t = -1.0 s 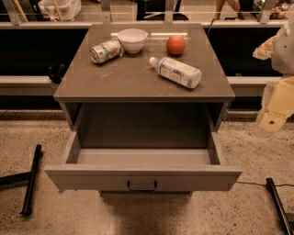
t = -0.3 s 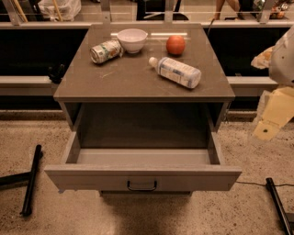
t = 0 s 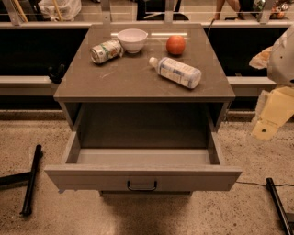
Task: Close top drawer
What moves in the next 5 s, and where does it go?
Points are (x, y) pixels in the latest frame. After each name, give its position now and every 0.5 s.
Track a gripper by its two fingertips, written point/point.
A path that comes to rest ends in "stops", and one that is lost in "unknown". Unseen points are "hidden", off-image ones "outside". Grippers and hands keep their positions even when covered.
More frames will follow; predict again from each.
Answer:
gray drawer with black handle: (143, 151) (143, 151) (143, 151) (143, 151) (143, 151) (143, 151) (143, 145) (143, 145) (143, 143) (143, 139) (143, 133)
robot gripper with yellow fingers: (255, 143)/(251, 128) (250, 152)/(247, 137) (234, 183)/(231, 167) (222, 202)/(219, 186) (213, 213)/(211, 199) (213, 210)/(211, 197) (212, 203)/(210, 192) (214, 200)/(212, 189) (212, 188)/(210, 178) (208, 177)/(207, 168) (204, 164)/(204, 156)

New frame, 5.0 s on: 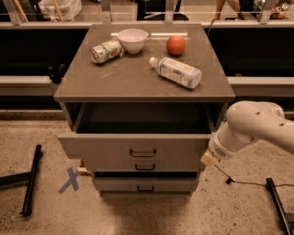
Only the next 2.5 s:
gray drawer with black handle: (143, 133) (143, 131) (143, 129) (143, 127) stops
robot gripper with yellow fingers: (204, 164)/(204, 156) (199, 153)/(199, 145) (197, 146)/(197, 139) (196, 142)/(196, 135) (195, 139)/(196, 133) (202, 143)/(203, 136)

